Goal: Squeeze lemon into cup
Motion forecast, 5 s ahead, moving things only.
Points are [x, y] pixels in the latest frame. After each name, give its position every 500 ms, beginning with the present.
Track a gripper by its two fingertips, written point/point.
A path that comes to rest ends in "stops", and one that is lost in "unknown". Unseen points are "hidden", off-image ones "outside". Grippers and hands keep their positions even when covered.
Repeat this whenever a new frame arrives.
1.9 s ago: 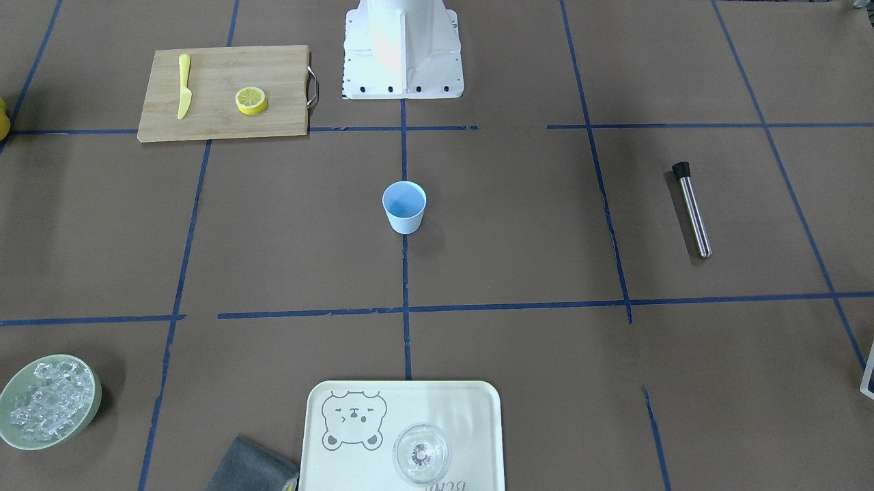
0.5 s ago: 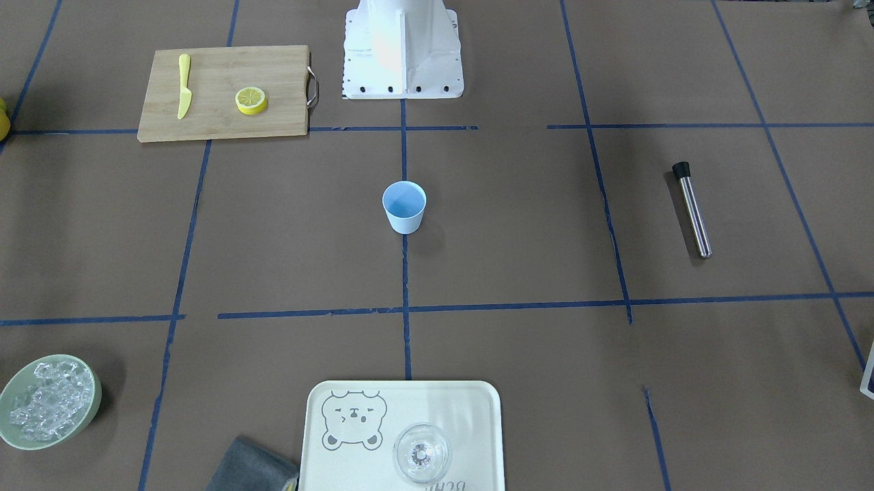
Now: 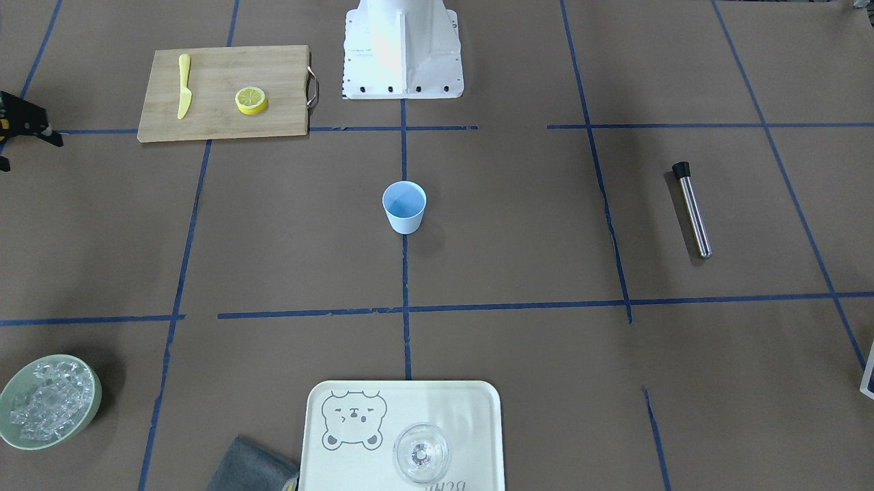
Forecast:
robot's right gripper: [55, 143]/[6, 165] [181, 119]/[131, 137] [261, 101]/[216, 114] [285, 99]/[241, 104] [268, 99]/[225, 101] [270, 96]/[228, 95] [276, 97]/[235, 96] [271, 101]/[232, 100] [268, 103]/[234, 102] stops

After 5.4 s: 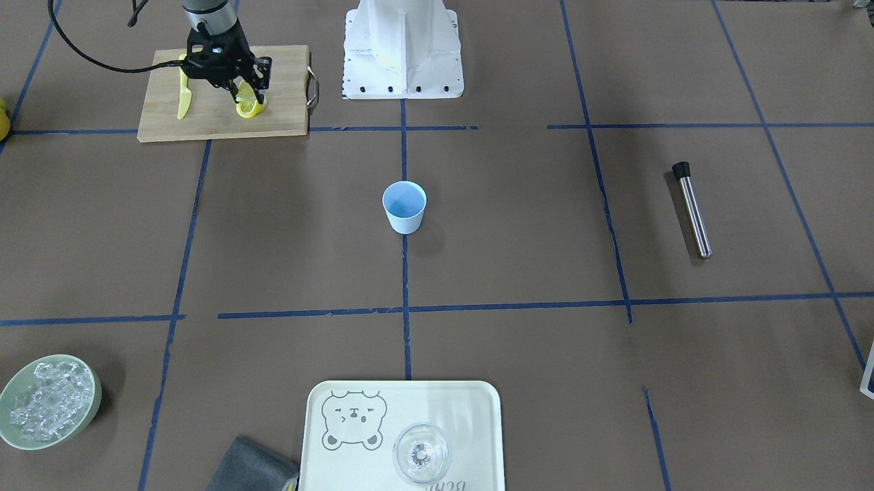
lemon slice: [246, 95] [246, 95] [256, 96] [272, 98] [292, 104] [335, 131] [373, 157] [390, 180] [402, 199] [403, 208] [404, 214]
robot's left gripper: outside outside outside outside outside outside outside outside outside outside outside/[836, 180]
robot's right gripper: [260, 102]/[240, 102] [262, 101]/[237, 101] [262, 102]/[237, 101] [270, 100]/[245, 100] [308, 107]/[283, 108] [362, 140]/[334, 139] [409, 173]/[378, 170] [422, 199]/[392, 195] [419, 203]/[387, 198] [423, 196]/[381, 191] [346, 192]/[300, 188]

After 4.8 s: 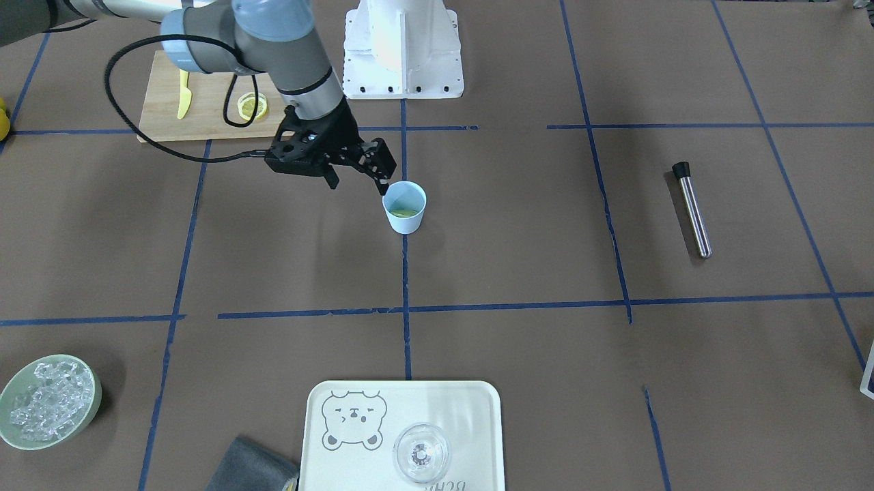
steel muddler with black tip: [692, 210] [692, 210] [692, 210] [692, 210] [691, 211] [689, 211] [647, 208] [562, 189] [486, 166] [441, 174] [411, 181]
robot's left gripper: outside [811, 209]/[765, 197] [757, 216]/[714, 211] [730, 226]/[690, 224] [716, 229]/[683, 227] [703, 232]/[690, 231] [676, 229]/[661, 227] [555, 207]/[538, 201] [445, 183]/[429, 172] [414, 190]/[396, 181] [426, 191]/[408, 183]
robot's right gripper: [385, 193]/[340, 187] [284, 197]/[236, 194] [248, 202]/[198, 200] [246, 200]/[196, 200] [247, 198]/[198, 198] [248, 196]/[199, 197] [249, 195]/[200, 196] [229, 199]/[180, 199] [204, 201]/[155, 198] [192, 203]/[142, 200] [192, 203]/[142, 200]

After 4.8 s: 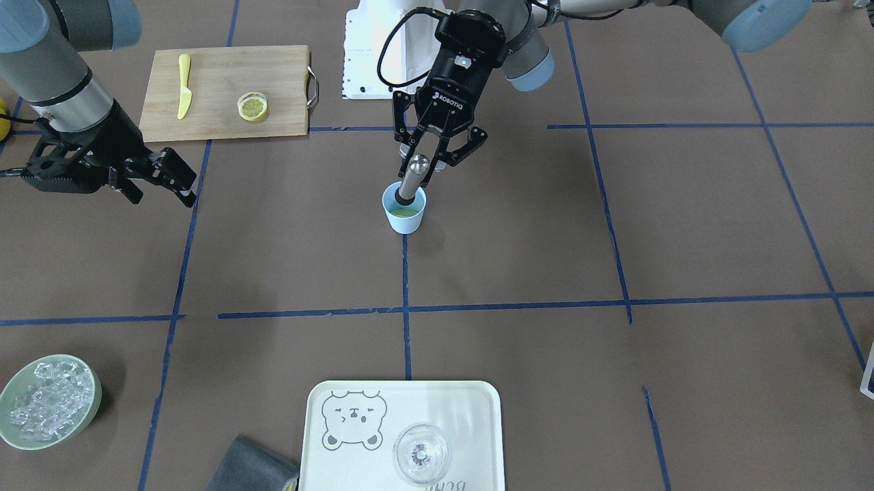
steel muddler with black tip: [412, 179] [409, 185] [408, 190] [408, 194] [408, 199] [404, 184] [415, 184] [442, 200] [487, 222] [570, 247] [629, 243]
robot's left gripper: [424, 190]/[406, 181] [421, 193]/[404, 186] [416, 196]/[399, 190] [419, 207]/[403, 201] [418, 208]/[402, 203] [412, 200]/[396, 194] [413, 163]/[395, 157] [434, 190]/[416, 182] [486, 249]/[470, 241] [573, 268]/[558, 262] [637, 261]/[621, 259]

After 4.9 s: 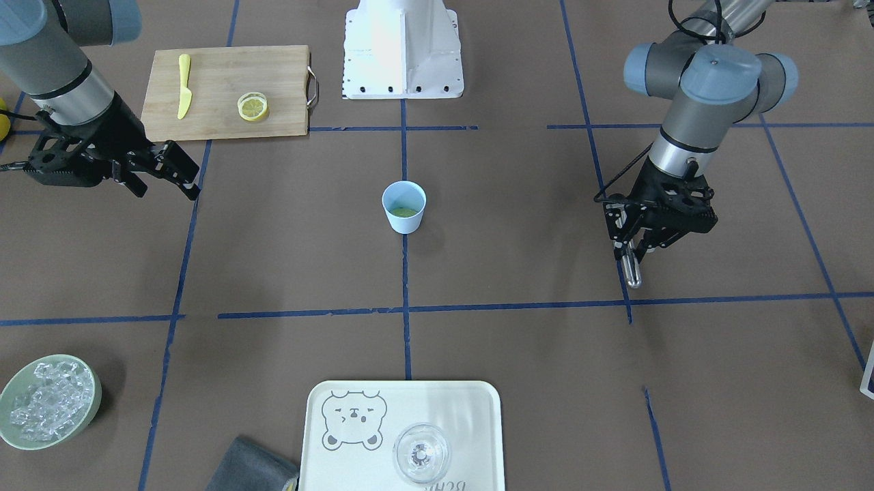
steel muddler with black tip: [627, 244] [648, 232] [669, 219] stops
robot's left gripper: [631, 262]/[616, 259] [667, 245]/[652, 245] [681, 236]/[666, 237] [682, 233]/[667, 234] [685, 233]/[671, 235] [687, 233]/[668, 235] [716, 238]/[667, 241] [820, 241]/[765, 236] outside outside outside
robot's right gripper: [196, 196]/[147, 193] [194, 196]/[146, 193] [194, 196]/[145, 193] [194, 195]/[146, 192] [195, 193]/[147, 191] [196, 193]/[147, 191] [193, 194]/[144, 191] [118, 209]/[64, 209] outside outside outside

